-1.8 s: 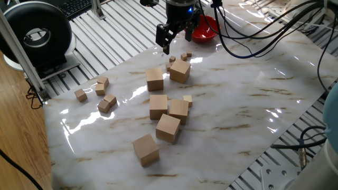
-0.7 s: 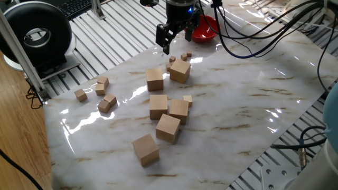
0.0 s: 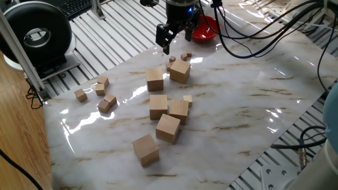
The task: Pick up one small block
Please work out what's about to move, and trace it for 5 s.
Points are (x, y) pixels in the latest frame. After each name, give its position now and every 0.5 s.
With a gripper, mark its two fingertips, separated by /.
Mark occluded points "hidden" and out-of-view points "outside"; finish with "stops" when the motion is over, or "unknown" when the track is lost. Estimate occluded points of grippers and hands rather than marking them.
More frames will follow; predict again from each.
gripper: (174, 51)/(181, 47) (168, 52)/(168, 52) (163, 52)/(164, 52) (164, 51)/(164, 51) (164, 51)/(164, 51) (164, 50)/(164, 50) (163, 50)/(164, 50) (166, 48)/(166, 48) (166, 45)/(167, 45) (170, 43)/(170, 43) (169, 44)/(170, 44)

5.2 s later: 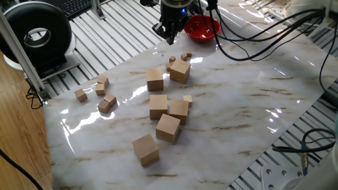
gripper: (170, 44)/(170, 43) (168, 40)/(168, 40) (164, 40)/(164, 40) (164, 55)/(164, 55) (165, 63)/(164, 58) (162, 65)/(160, 57) (165, 65)/(163, 57) (167, 69)/(165, 61) (169, 72)/(167, 64) (168, 69)/(167, 64) (168, 64)/(167, 59)

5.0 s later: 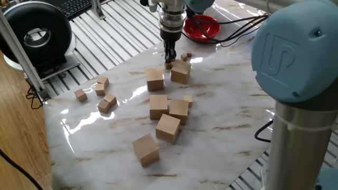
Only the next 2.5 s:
small wooden block: (168, 66) (168, 66) (168, 66) (168, 66) (170, 53) (172, 39)
gripper: (168, 64)/(167, 59) (167, 66)/(166, 60) (165, 68)/(163, 62) (163, 65)/(163, 63) (166, 56)/(165, 55) (169, 40)/(168, 39)

